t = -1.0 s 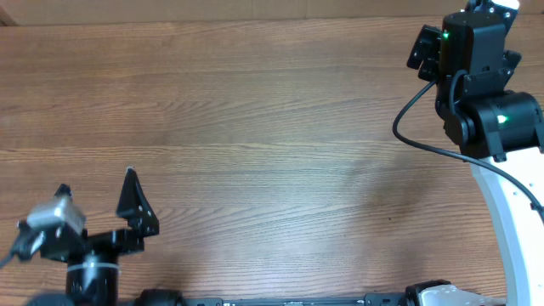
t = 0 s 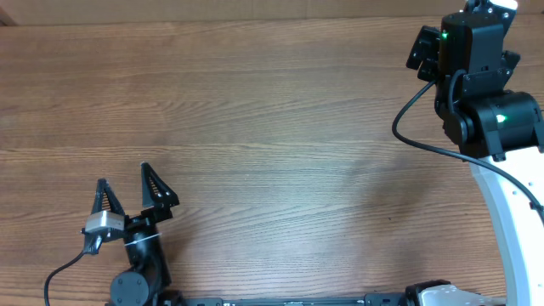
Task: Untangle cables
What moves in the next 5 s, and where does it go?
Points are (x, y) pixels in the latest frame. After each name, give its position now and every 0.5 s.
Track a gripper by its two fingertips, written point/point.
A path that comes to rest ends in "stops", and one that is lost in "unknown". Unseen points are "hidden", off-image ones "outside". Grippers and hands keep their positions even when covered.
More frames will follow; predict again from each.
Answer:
robot's left gripper: (103, 179)/(144, 163) (105, 196)/(143, 173) (118, 190)/(160, 174) (130, 183)/(177, 178) (135, 181)/(183, 179) stops
robot's right gripper: (430, 40)/(487, 57) (430, 40)/(487, 57) (430, 40)/(487, 57) (430, 40)/(487, 57) (430, 40)/(487, 57) (430, 40)/(487, 57) (427, 48)/(484, 63) (428, 22)/(467, 53) (440, 85)/(471, 106) (453, 140)/(497, 157) (466, 153)/(511, 172)

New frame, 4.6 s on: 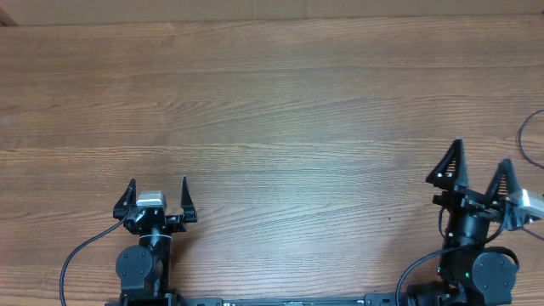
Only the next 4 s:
robot's right gripper: (460, 143)/(504, 160) (463, 155)/(508, 172) (432, 158)/(477, 164) (411, 167)/(455, 172) (403, 170)/(450, 170) stops

